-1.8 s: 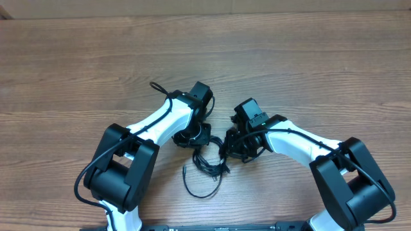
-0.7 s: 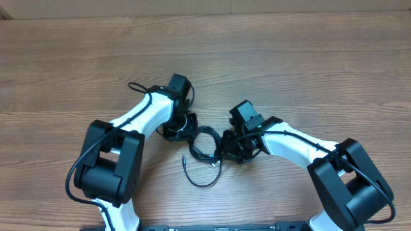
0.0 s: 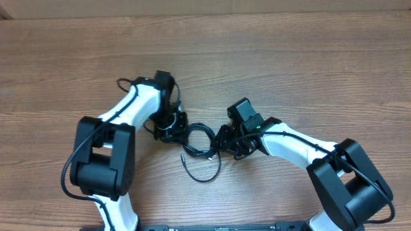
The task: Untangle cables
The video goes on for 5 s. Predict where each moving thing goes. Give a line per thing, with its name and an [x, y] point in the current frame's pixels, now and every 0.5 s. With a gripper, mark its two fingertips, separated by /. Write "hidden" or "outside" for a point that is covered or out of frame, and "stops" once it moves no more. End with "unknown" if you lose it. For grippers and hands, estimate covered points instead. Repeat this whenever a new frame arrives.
robot's left gripper: [182, 143]/[187, 142] [186, 147]/[196, 144] [187, 139]/[198, 136] [188, 148]/[200, 146] [191, 143]/[197, 142] [187, 141]/[192, 139] [186, 141]/[192, 140] [186, 142]/[192, 140] [186, 142]/[193, 141] [190, 140]/[196, 138] [192, 139]/[200, 136]

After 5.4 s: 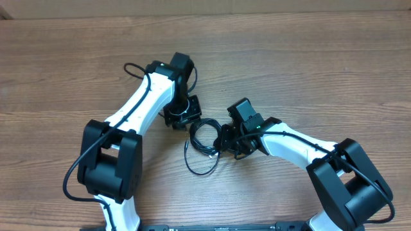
robot's left gripper: [188, 128]/[198, 125] [190, 140]/[198, 137] [191, 135]/[197, 133] [195, 135]/[199, 134] [196, 137]/[200, 136] [197, 137]/[199, 137] [199, 137]/[199, 137] [206, 122]/[207, 122] [178, 125]/[179, 125] [172, 134]/[179, 132] [198, 134]/[205, 133]

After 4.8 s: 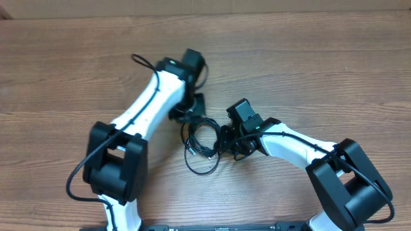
robot's left gripper: [188, 122]/[195, 120] [195, 140]/[202, 139] [194, 142]/[200, 141] [195, 143]/[196, 143] [196, 142]/[196, 142] [200, 137]/[200, 137] [197, 124]/[197, 124] [173, 136]/[173, 136] [167, 140]/[176, 138] [181, 125]/[195, 124] [195, 135]/[198, 135]

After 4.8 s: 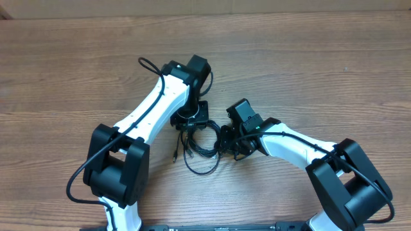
robot's left gripper: [189, 130]/[200, 129] [194, 139]/[197, 139] [188, 138]/[192, 137] [189, 138]/[192, 137] [189, 137]/[193, 136] [187, 137]/[196, 134] [189, 136]/[194, 135] [191, 135]/[191, 135] [187, 118]/[187, 118] [169, 128]/[170, 128] [177, 130]/[179, 130]

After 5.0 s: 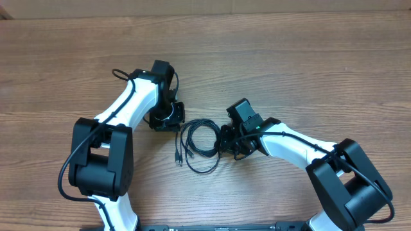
black cable bundle: [199, 142] [199, 142] [199, 143] [199, 143] [199, 143] [198, 143] [197, 142] [193, 139] [192, 137] stops
robot's left gripper: [177, 130]/[179, 130] [183, 135]/[193, 133] [182, 140]/[204, 136] [183, 139]/[203, 135] [179, 134]/[194, 132] [168, 144]/[185, 143] [169, 142]/[173, 142] [167, 133]/[168, 133] stops
robot's right gripper: [217, 146]/[219, 146] [217, 146]/[219, 146] [216, 145]/[220, 147] [216, 145]/[221, 147] [216, 145]/[221, 147] [216, 146]/[221, 147] [216, 146]/[221, 147] [213, 145]/[222, 148] [203, 140]/[225, 147] stops

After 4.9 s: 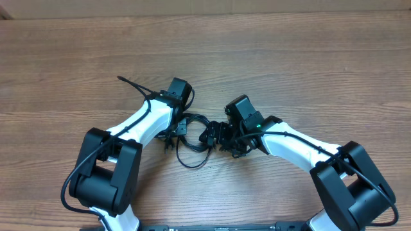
black cable bundle: [191, 136] [191, 135] [191, 133] [190, 132] [190, 131] [189, 131] [192, 140] [193, 145] [194, 145] stops
robot's left gripper: [168, 132]/[168, 132] [168, 132]/[168, 132] [163, 114]/[174, 114] [176, 122]/[185, 122] [180, 125]/[189, 124] [181, 120]/[181, 120] [185, 140]/[185, 140] [180, 127]/[192, 127] [183, 121]/[196, 125] [191, 129]/[193, 129] [185, 123]/[201, 130]
robot's right gripper: [203, 140]/[225, 147] [216, 144]/[225, 146] [210, 141]/[235, 146] [222, 143]/[224, 143] [221, 143]/[225, 144] [221, 143]/[225, 144] stops

